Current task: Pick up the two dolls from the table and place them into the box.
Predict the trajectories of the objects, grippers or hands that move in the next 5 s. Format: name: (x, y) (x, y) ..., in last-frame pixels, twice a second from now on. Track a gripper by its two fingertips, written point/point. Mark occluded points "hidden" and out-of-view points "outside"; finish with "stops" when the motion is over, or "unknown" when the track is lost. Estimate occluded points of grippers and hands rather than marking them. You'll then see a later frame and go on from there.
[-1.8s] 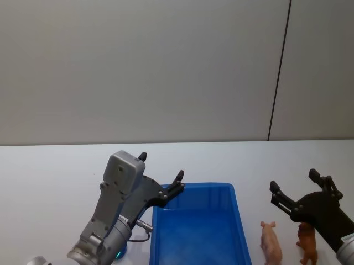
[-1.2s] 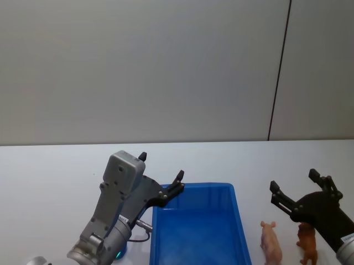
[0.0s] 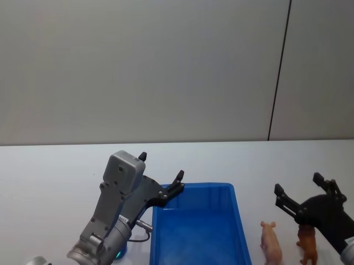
brown toy animal: (307, 242) (307, 242) (307, 242) (307, 242) (306, 241) (290, 220) (260, 205) (218, 234) (199, 255) stops
robot's right gripper: (277, 189)/(314, 177) (292, 210)/(329, 202) (296, 236)/(333, 228) (296, 253)/(326, 246) (299, 255)/(313, 252) (289, 236)/(299, 233) (257, 219)/(266, 215) (218, 221)/(233, 212) (208, 222)/(238, 205) (227, 218)/(261, 204) (256, 229)/(292, 217)

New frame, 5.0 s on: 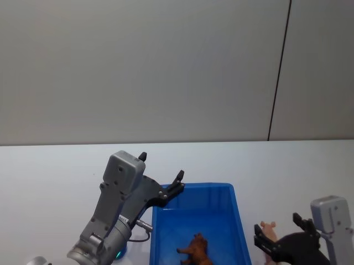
brown toy animal: (198, 255) (198, 255) (198, 255) (198, 255) (198, 255) (198, 255) (195, 255) (191, 256) (186, 257) (181, 258) (179, 259)
pink toy pig: (271, 245) (271, 245) (271, 245) (274, 242) (271, 226) (251, 209) (229, 222) (221, 238) (218, 242) (215, 247) (214, 249)
robot's right gripper: (256, 229)/(292, 217) (261, 244)/(297, 232) (254, 254)/(284, 243) (262, 253)/(277, 247) (265, 235)/(277, 231) (242, 218)/(254, 212) (214, 218)/(234, 206) (215, 221)/(247, 204) (248, 217)/(284, 204) (280, 217)/(319, 209) (294, 215)/(334, 208)

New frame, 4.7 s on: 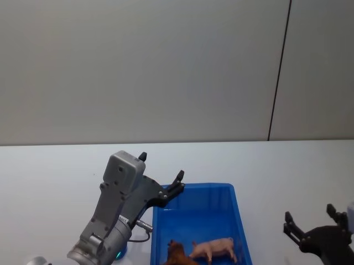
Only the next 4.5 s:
round blue toy: (116, 245) (116, 245) (116, 245) (116, 245) (116, 245) (116, 245) (110, 244) (126, 230) (147, 213) (168, 195)
robot's left gripper: (144, 154)/(179, 171) (144, 154)/(179, 171) (130, 163)/(166, 178) (108, 186)/(143, 198) (99, 206)/(132, 217) (101, 217)/(129, 227) (104, 229)/(118, 234) (108, 219)/(116, 222) (127, 191)/(133, 194) (165, 177)/(172, 181)
robot's right gripper: (287, 216)/(326, 208) (297, 215)/(337, 208) (299, 215)/(340, 208) stops

